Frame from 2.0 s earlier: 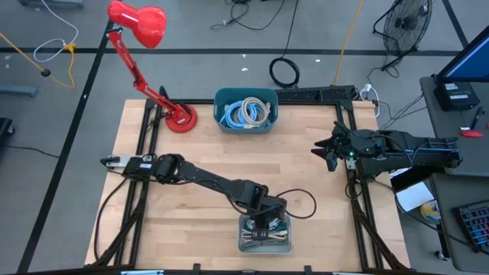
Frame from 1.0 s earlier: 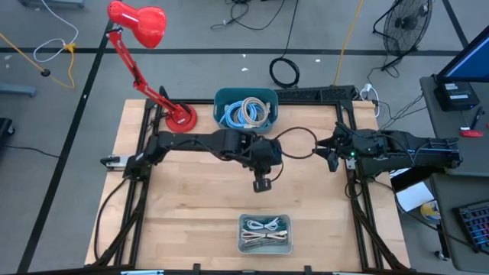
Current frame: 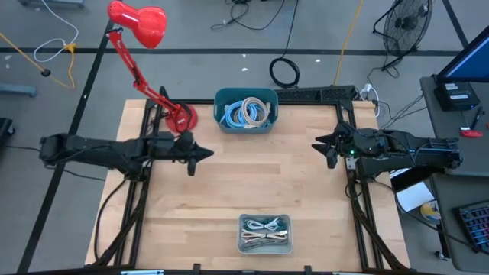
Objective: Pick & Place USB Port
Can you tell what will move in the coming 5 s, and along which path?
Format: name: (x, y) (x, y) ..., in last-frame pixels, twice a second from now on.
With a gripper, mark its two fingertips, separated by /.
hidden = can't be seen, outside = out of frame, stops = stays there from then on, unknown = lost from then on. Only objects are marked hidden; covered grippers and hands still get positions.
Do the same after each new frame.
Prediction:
robot's left gripper: (215, 153)/(215, 153) (204, 155)/(204, 155) (201, 149)/(201, 149) (193, 153)/(193, 153) (191, 143)/(191, 143) (192, 159)/(192, 159) stops
robot's right gripper: (312, 145)/(315, 139) (312, 145)/(315, 139) (312, 145)/(315, 139) (312, 145)/(315, 139) (312, 145)/(315, 139) (312, 145)/(315, 139) (312, 145)/(315, 139) (312, 145)/(315, 139) (312, 143)/(312, 143) (335, 134)/(335, 134) (330, 147)/(330, 147)

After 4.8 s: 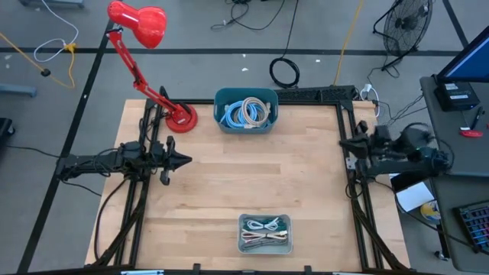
robot's right gripper: (340, 142)/(340, 142) (321, 153)/(321, 153) (312, 168)/(312, 168) (306, 174)/(306, 174) (305, 171)/(305, 171) (303, 170)/(303, 170) (302, 169)/(302, 169) (307, 166)/(307, 166) (307, 165)/(307, 165) stops

